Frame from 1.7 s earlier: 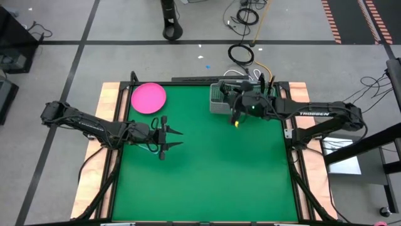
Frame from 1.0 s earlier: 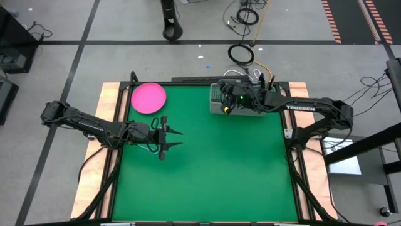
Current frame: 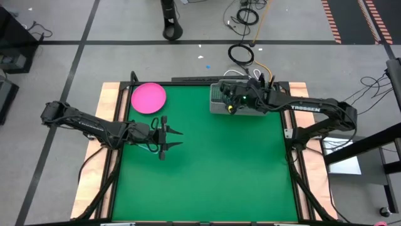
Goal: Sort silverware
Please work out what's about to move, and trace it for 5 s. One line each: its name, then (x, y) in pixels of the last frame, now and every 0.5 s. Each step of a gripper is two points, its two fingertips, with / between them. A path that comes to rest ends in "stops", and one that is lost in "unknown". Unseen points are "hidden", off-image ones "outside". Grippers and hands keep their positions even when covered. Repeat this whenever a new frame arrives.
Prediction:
teal plastic fork: (145, 148) (145, 148) (145, 148) (145, 148) (145, 148) (146, 147) (151, 147) (166, 148) (190, 151) (194, 154) (195, 156)
robot's left gripper: (183, 134)/(183, 142) (180, 137)/(180, 144) (163, 137)/(163, 144) (144, 140)/(143, 147) (142, 143)/(141, 150) (139, 145)/(138, 149) (144, 146)/(144, 147) (175, 149)/(175, 149) (194, 152)/(194, 153) (195, 156)/(195, 156) (196, 156)/(196, 156)
robot's right gripper: (229, 95)/(233, 91) (222, 104)/(225, 99) (216, 125)/(217, 119) (210, 139)/(210, 133) (211, 140)/(211, 135) (211, 142)/(211, 136) (211, 145)/(211, 139) (211, 146)/(211, 140) (210, 158)/(207, 152) (203, 159)/(201, 158) (195, 152)/(193, 152)

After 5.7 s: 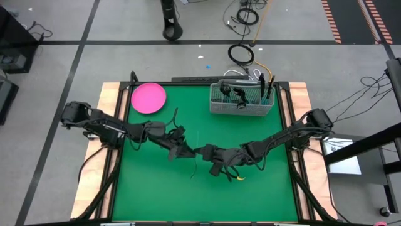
teal plastic fork: (196, 155) hidden hidden hidden hidden (230, 94) stops
robot's left gripper: (196, 154)/(195, 156) (195, 138)/(193, 143) (187, 129)/(185, 140) (180, 113)/(183, 122) (180, 114)/(183, 123) (181, 114)/(184, 123) (181, 114)/(184, 123) (179, 118)/(181, 128) (164, 124)/(165, 134) (164, 129)/(164, 139) (153, 124)/(152, 134)
robot's right gripper: (195, 151)/(195, 151) (208, 136)/(208, 136) (222, 99)/(222, 99) (229, 91)/(229, 91) (231, 92)/(231, 92) (231, 93)/(232, 91) (230, 91)/(233, 87) (231, 98)/(233, 94) (236, 124)/(236, 120) (236, 132)/(236, 128) (244, 133)/(244, 128)

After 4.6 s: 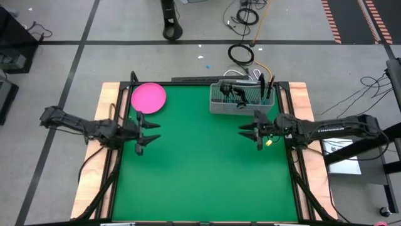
robot's left gripper: (161, 127)/(161, 137) (152, 124)/(151, 133) (153, 123)/(153, 131) (154, 123)/(155, 131) (156, 126)/(156, 134) stops
robot's right gripper: (238, 133)/(237, 128) (245, 132)/(245, 128) (248, 129)/(249, 125) stops

